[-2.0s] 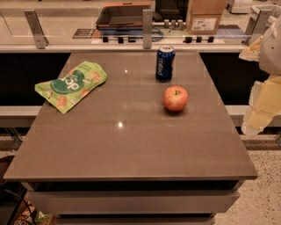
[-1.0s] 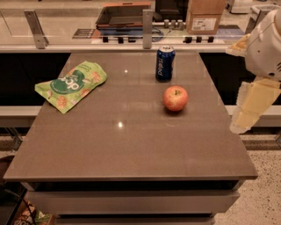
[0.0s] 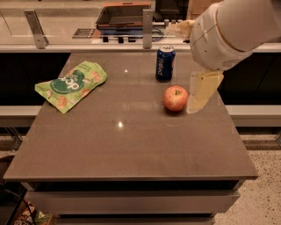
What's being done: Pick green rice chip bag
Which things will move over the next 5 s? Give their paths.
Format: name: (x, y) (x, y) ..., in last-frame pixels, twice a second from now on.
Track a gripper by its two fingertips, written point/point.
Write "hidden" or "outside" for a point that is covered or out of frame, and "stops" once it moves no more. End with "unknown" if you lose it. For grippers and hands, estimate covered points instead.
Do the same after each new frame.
robot gripper: (166, 30)/(190, 112) (145, 25)/(173, 101) (137, 23)/(166, 98) (131, 19)/(160, 92) (113, 22)/(142, 87) (95, 27)/(127, 85) (75, 27)/(113, 80) (60, 33)/(104, 80) (55, 42)/(101, 83) (55, 53)/(101, 86) (59, 59)/(103, 89)

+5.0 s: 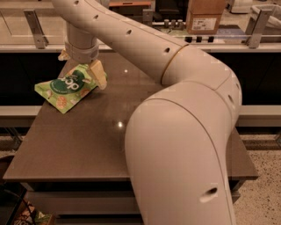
green rice chip bag: (71, 86) (71, 86) (71, 86) (71, 86) (71, 86) (71, 86) (72, 86) (70, 85) (70, 85) (72, 82) (77, 74)
robot gripper: (59, 59)/(103, 89) (62, 60)/(105, 90) (63, 62)/(105, 91) (59, 65)/(102, 91) (56, 69)/(101, 89) (62, 76)/(96, 90) (67, 79)/(93, 89) (68, 78)/(88, 87) (68, 78)/(87, 87) (70, 75)/(88, 83) (76, 64)/(91, 73)

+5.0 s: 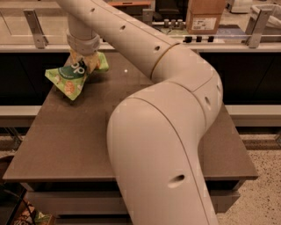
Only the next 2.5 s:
green rice chip bag: (77, 74) (79, 67) (80, 59) (81, 52) (79, 45) (78, 41)
robot gripper: (76, 64)/(91, 73) (80, 56)/(94, 65) (84, 48)/(97, 57) (86, 40)/(99, 50) (84, 32)/(98, 42) (82, 27)/(97, 37)

